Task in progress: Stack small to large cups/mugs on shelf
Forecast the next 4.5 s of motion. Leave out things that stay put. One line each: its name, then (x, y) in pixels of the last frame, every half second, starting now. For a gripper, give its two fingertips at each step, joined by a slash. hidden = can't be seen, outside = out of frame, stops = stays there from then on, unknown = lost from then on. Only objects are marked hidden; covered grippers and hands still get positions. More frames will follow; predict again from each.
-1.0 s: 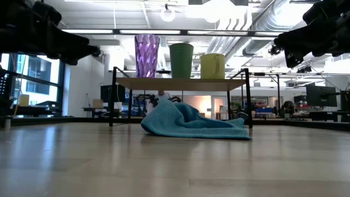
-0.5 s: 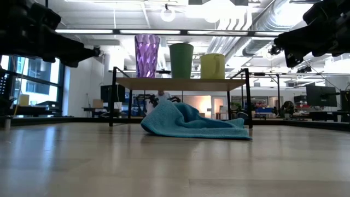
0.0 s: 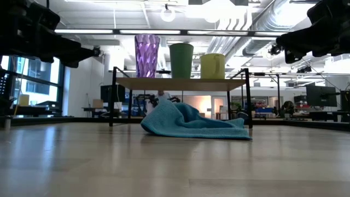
robot's right gripper: (281, 39)/(278, 41) (284, 53)/(280, 55) (285, 59)/(282, 61) stops

